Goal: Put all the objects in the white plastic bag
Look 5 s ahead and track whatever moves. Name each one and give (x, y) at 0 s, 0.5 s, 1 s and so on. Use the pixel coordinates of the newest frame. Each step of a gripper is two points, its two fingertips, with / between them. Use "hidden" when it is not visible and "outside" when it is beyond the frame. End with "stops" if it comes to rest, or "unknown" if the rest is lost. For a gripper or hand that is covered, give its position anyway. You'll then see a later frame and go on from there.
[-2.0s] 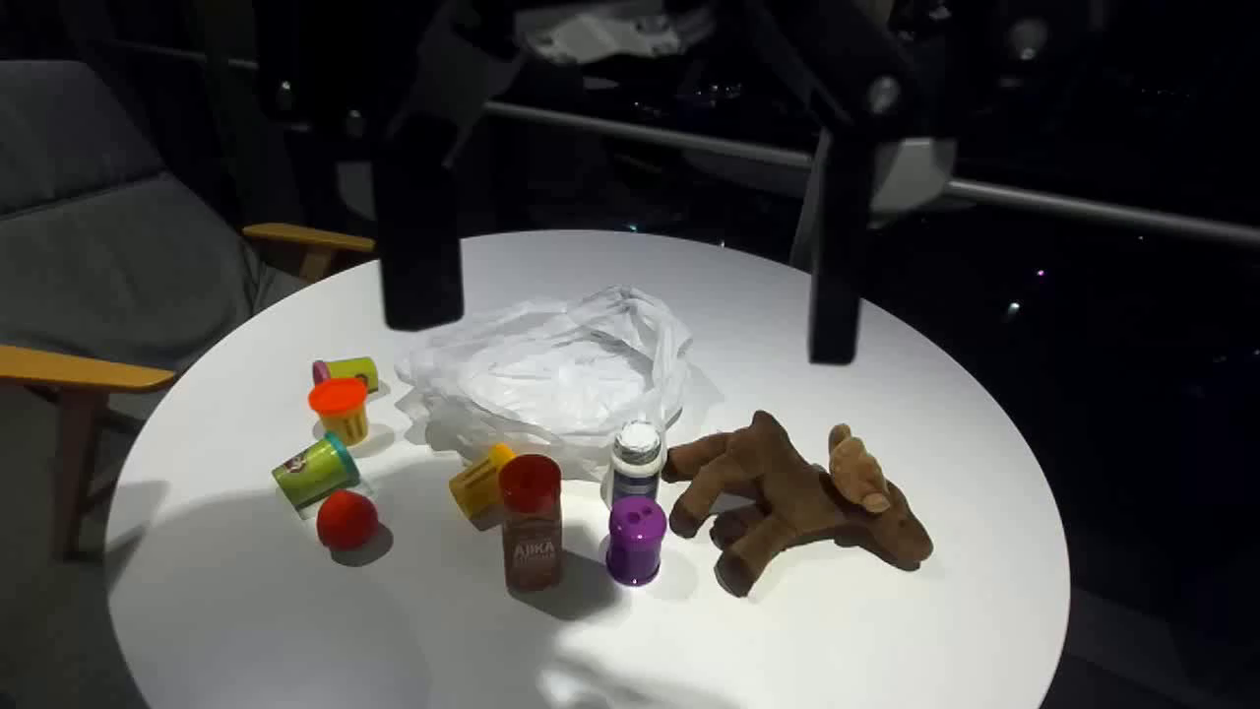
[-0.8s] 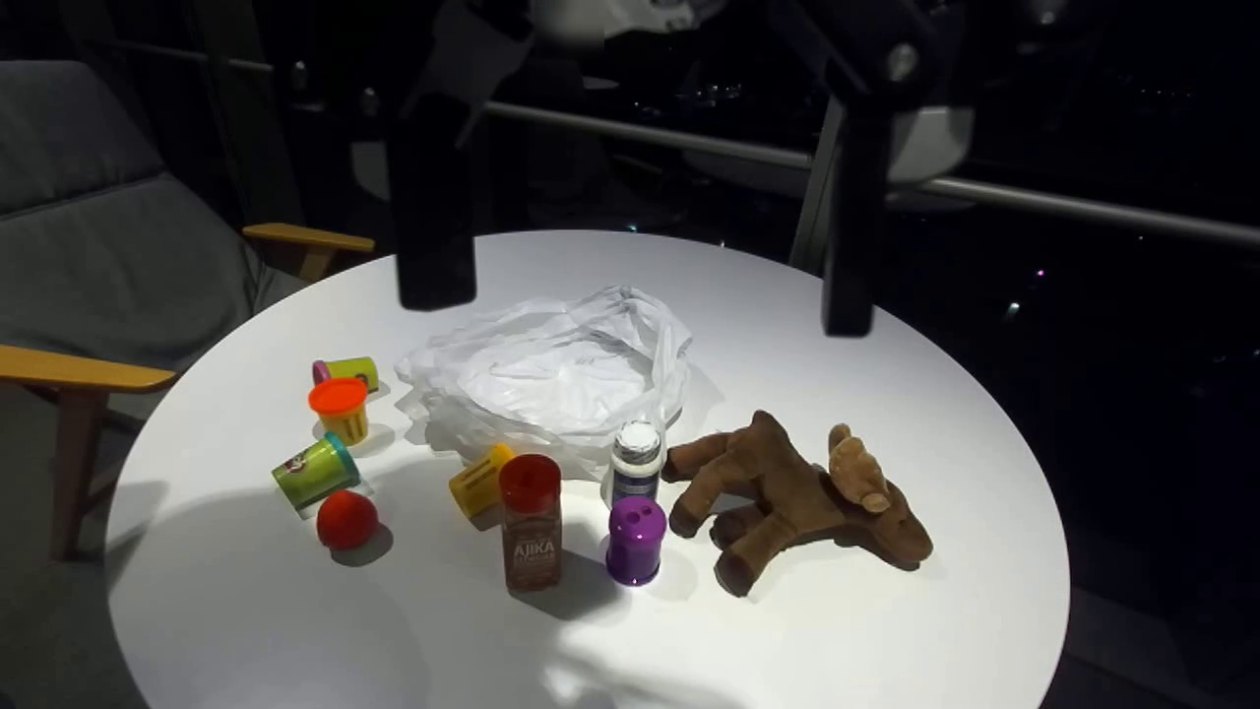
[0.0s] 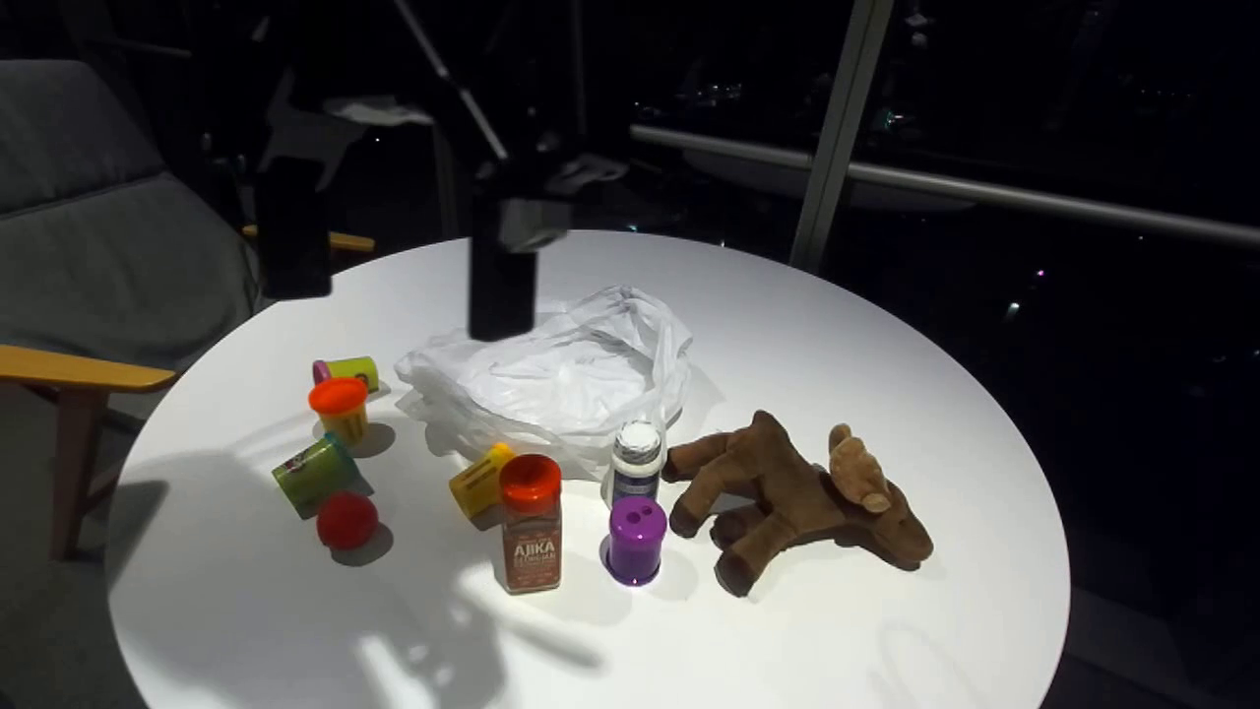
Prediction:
spice jar with red lid: (532, 524) (532, 524) (532, 524) (532, 524) (532, 524) (528, 480) (524, 437) (482, 246) (480, 299) (530, 322) (547, 329)
gripper: (519, 333)/(319, 301) (421, 366)/(329, 324) (450, 468)/(383, 421) (522, 503)/(465, 455) (557, 516)/(512, 468) (549, 524)/(529, 491) (546, 442)/(526, 415) (508, 202)/(481, 196) (498, 275)/(476, 267) (548, 300)/(529, 290) (571, 311)/(550, 294)

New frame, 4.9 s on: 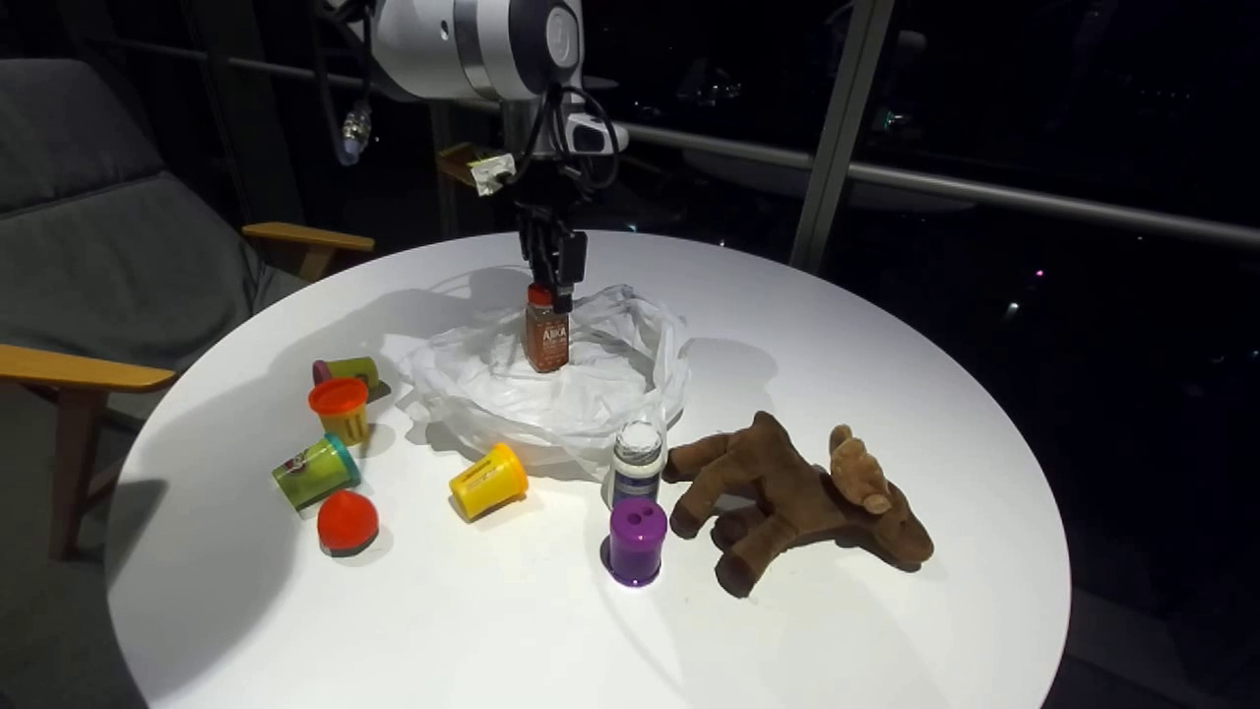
white bottle with blue label: (636, 469) (636, 469) (636, 469) (636, 469) (636, 469) (636, 469) (636, 469) (641, 471) (648, 449) (620, 350) (518, 323)
gripper: (564, 312)/(546, 298) (616, 292)/(579, 271) (670, 338)/(595, 328) (677, 417)/(586, 393) (639, 465)/(554, 421) (642, 459)/(562, 419) (674, 456)/(598, 420) (676, 469)/(632, 446) (680, 452)/(646, 435) (656, 329)/(621, 318) (544, 301)/(516, 294)

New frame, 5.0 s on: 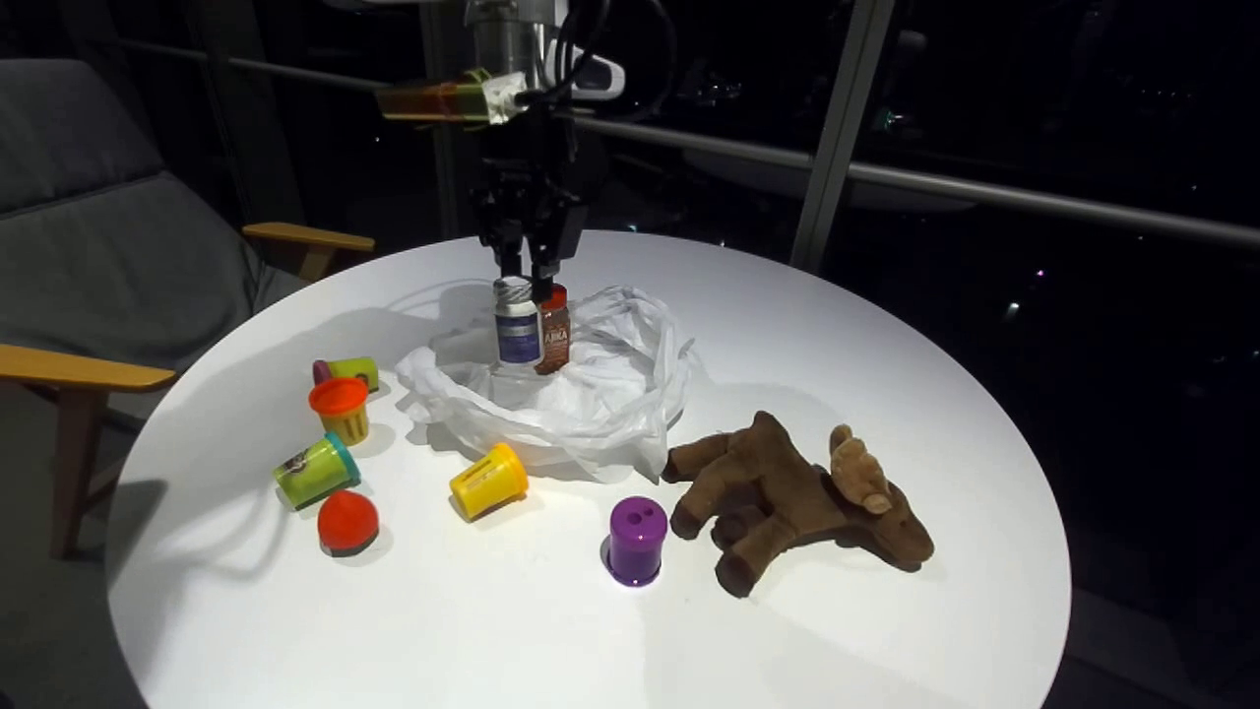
white bottle with blue label: (518, 323) (546, 341) (588, 329) (587, 340) (598, 336) (604, 347) stops
gripper: (544, 301)/(516, 294) (568, 328)/(547, 319) (617, 313)/(598, 300) (610, 329)/(595, 316) (621, 324)/(608, 311) (649, 306)/(621, 288) (650, 181)/(599, 172) (476, 225)/(416, 215) (303, 349)/(234, 335) (276, 360)/(207, 345) (302, 353)/(239, 342)

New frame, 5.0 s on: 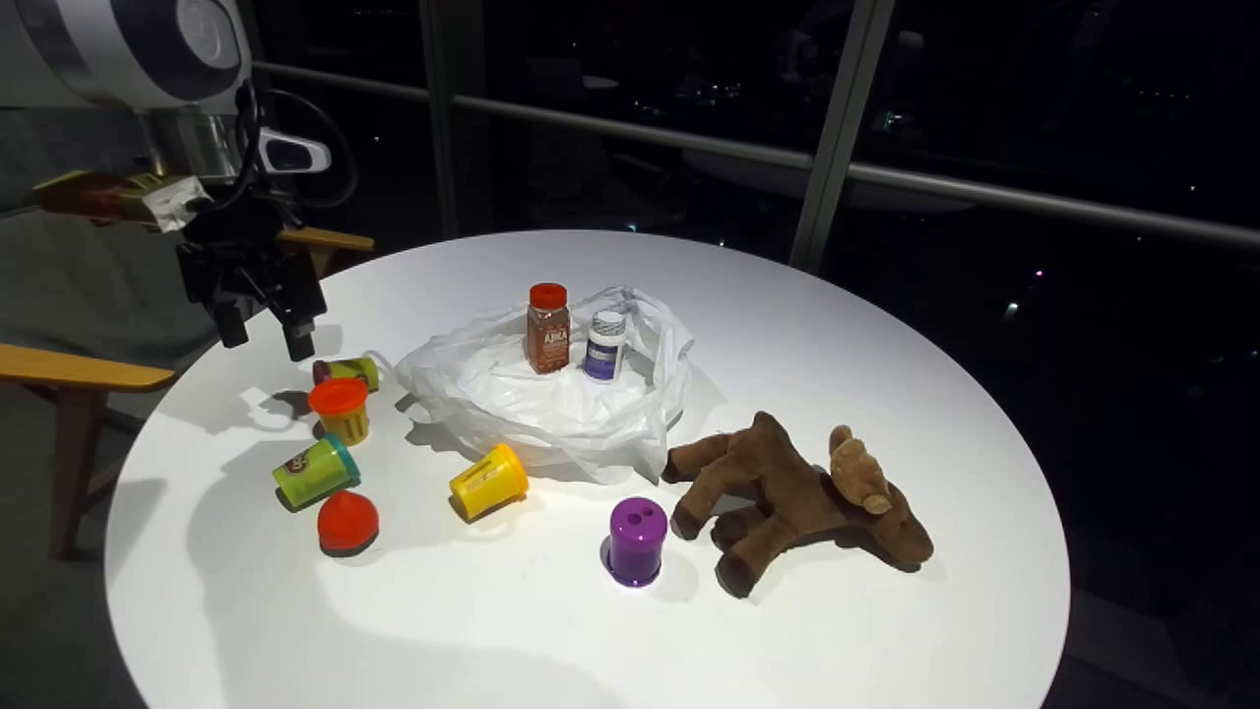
green tub with pink lid: (346, 378) (346, 378) (349, 382) (353, 386) (358, 383) (393, 291) (472, 316) (487, 343) (493, 369) (489, 387) (488, 388)
gripper: (302, 353)/(239, 342) (327, 347)/(269, 336) (368, 364)/(316, 355) (376, 380)/(347, 375) (382, 382)/(361, 379) (417, 288)/(395, 287) (500, 303)/(479, 302) (539, 338)/(517, 335) (526, 354)/(505, 350) (539, 341)/(501, 333) (527, 312)/(470, 306)

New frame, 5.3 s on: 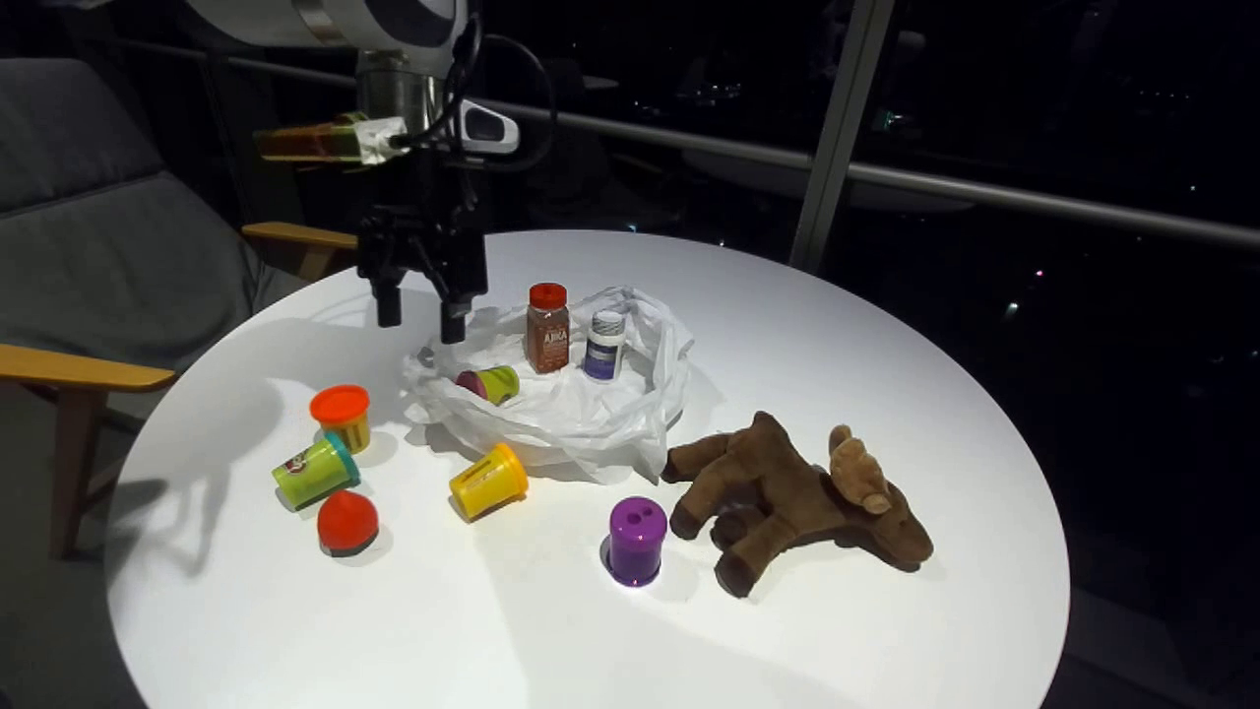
yellow tub with orange lid: (343, 418) (343, 418) (343, 418) (343, 418) (343, 418) (347, 414) (351, 411) (394, 352) (474, 316) (532, 341) (550, 373)
gripper: (456, 340)/(396, 326) (353, 401)/(288, 377) (337, 414)/(269, 389) (328, 418)/(260, 394) (338, 413)/(269, 392) (368, 409)/(301, 392) (374, 415)/(337, 406) (414, 360)/(379, 353) (516, 283)/(482, 280) (559, 348)/(529, 342) (588, 365)/(548, 351)

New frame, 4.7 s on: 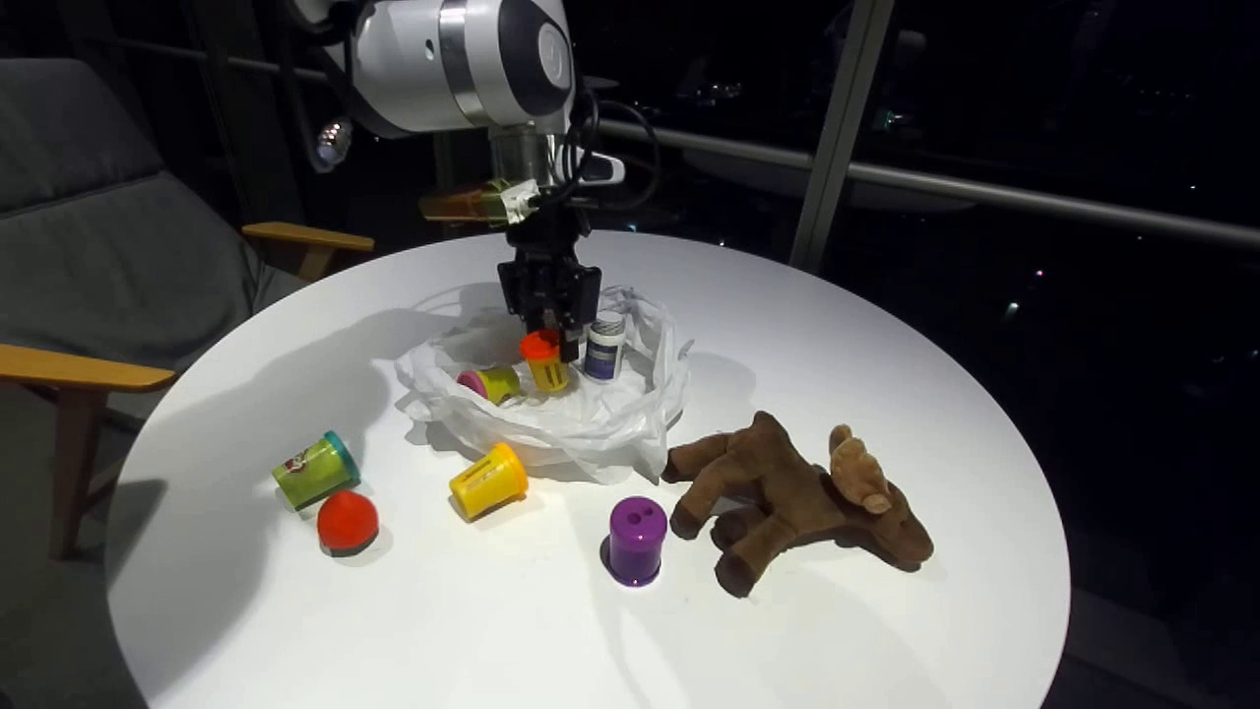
green tub with teal lid: (317, 471) (317, 471) (317, 471) (317, 471) (317, 471) (317, 471) (317, 471) (317, 471) (334, 455) (373, 382) (466, 303)
gripper: (571, 361)/(542, 354) (597, 357)/(550, 338) (619, 311)/(567, 290) (518, 336)/(454, 311) (351, 421)/(285, 383) (290, 450)/(221, 416) (293, 484)/(226, 454) (336, 475)/(280, 449) (350, 472)/(320, 458) (389, 376)/(359, 363) (491, 282)/(462, 275)

